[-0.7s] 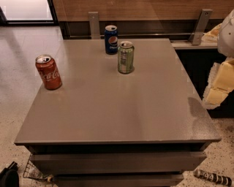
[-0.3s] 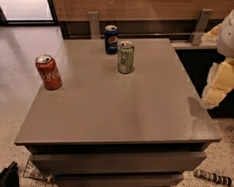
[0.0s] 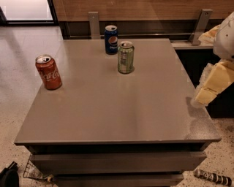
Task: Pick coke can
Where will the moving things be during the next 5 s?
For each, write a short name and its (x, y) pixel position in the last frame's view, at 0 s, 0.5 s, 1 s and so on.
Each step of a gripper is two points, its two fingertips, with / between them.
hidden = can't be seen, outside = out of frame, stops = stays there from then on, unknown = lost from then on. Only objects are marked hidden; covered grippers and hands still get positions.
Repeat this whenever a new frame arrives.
robot gripper: (193, 103)/(199, 39) (164, 101)/(179, 42) (135, 98)/(157, 43) (106, 94)/(134, 44) (95, 90)/(126, 42) (86, 81)/(119, 37) (69, 67)/(102, 28) (53, 62)/(86, 25) (44, 74)/(73, 37) (39, 85)/(66, 50) (37, 83)/(59, 58)

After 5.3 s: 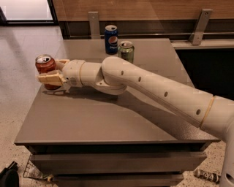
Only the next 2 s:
red coke can: (49, 72) (48, 73) (46, 72) (46, 66) (45, 50)
robot gripper: (37, 79)/(52, 62) (37, 77)/(50, 62) (37, 76)/(48, 62) (36, 69)/(48, 55) (34, 54)/(48, 39)

